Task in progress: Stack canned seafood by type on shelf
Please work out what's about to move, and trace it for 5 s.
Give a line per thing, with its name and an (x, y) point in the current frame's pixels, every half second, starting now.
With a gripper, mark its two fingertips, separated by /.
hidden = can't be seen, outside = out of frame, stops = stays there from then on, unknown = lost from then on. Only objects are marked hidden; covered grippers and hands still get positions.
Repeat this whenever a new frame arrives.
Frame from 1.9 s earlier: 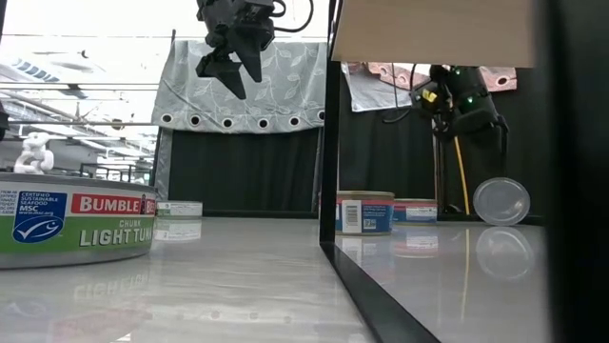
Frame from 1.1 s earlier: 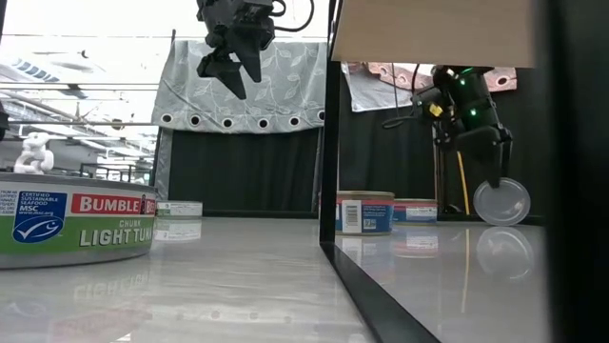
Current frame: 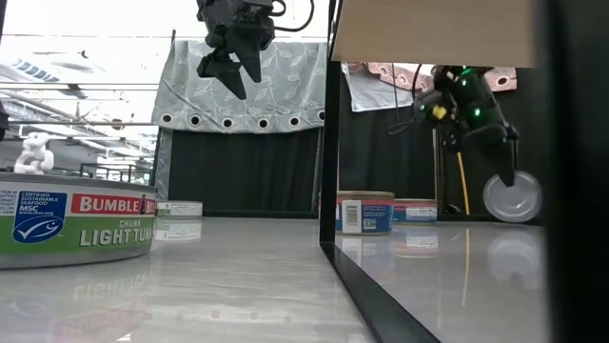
robot's left gripper: (243, 97)/(257, 81) (242, 94)/(258, 76) (235, 75)/(259, 51) (240, 56)/(265, 28) (242, 57)/(265, 29) (243, 57)/(264, 29) (243, 58)/(265, 30) (290, 52)/(303, 33) (317, 152)/(317, 152) (327, 189)/(327, 189) (308, 212)/(308, 212)
robot's right gripper: (515, 188)/(517, 187) (504, 48)/(509, 61) outside outside outside outside outside outside outside outside outside

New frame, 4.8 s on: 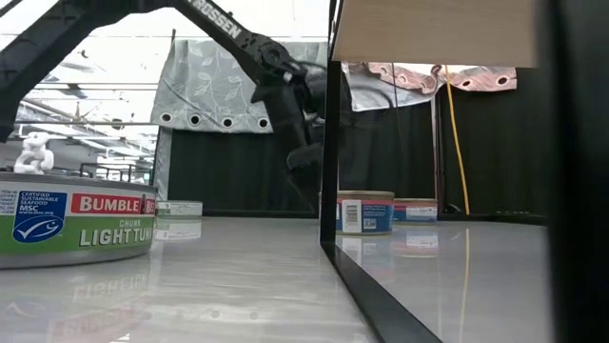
green tuna can: (339, 205) hidden hidden hidden (316, 198) (316, 198) (320, 198) (334, 174) hidden hidden hidden
robot's left gripper: (318, 210)/(318, 210) (325, 175)/(325, 175) (322, 196)/(322, 196) (317, 208)/(317, 208) (274, 174)/(274, 174) (290, 129)/(311, 115) (301, 166)/(332, 159) (317, 200)/(333, 198) outside outside outside
robot's right gripper: outside outside outside outside outside outside outside outside outside outside outside/(490, 12)

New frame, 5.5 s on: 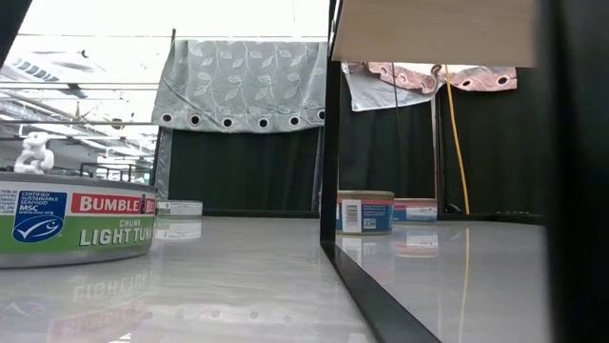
robot's left gripper: outside outside outside outside outside outside outside (210, 16)/(219, 13) (186, 101)/(195, 99) (157, 155)/(167, 156) (162, 183)/(171, 185)

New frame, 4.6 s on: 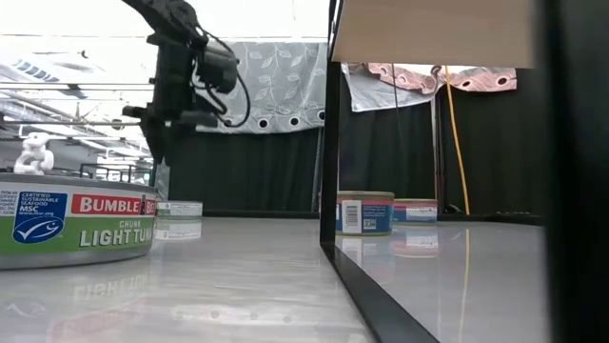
green tuna can: (178, 210) (178, 210) (177, 208) (175, 207) (174, 209) (174, 210) (174, 210) (168, 203) (154, 196) (137, 195) (126, 195)
robot's left gripper: (159, 162)/(169, 164) (166, 186)/(172, 187) (166, 195)/(167, 196) (162, 196)/(163, 196) (165, 200)/(165, 200) (155, 189)/(155, 189) (161, 195)/(161, 195) (159, 197)/(159, 197) (131, 208)/(131, 208) (150, 138)/(155, 137) (135, 152)/(123, 154)

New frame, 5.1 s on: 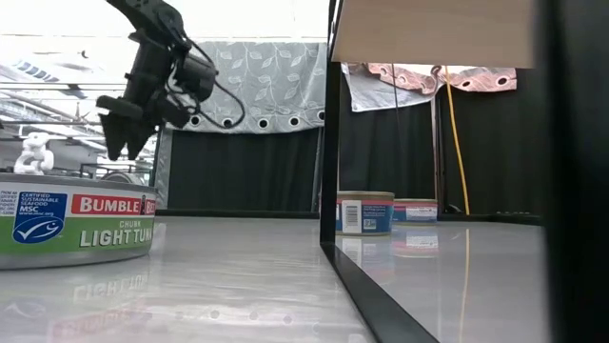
robot's left gripper: (131, 159)/(113, 159) (147, 172)/(124, 175) (144, 181)/(137, 183) (238, 77)/(245, 69) outside outside outside outside outside outside outside

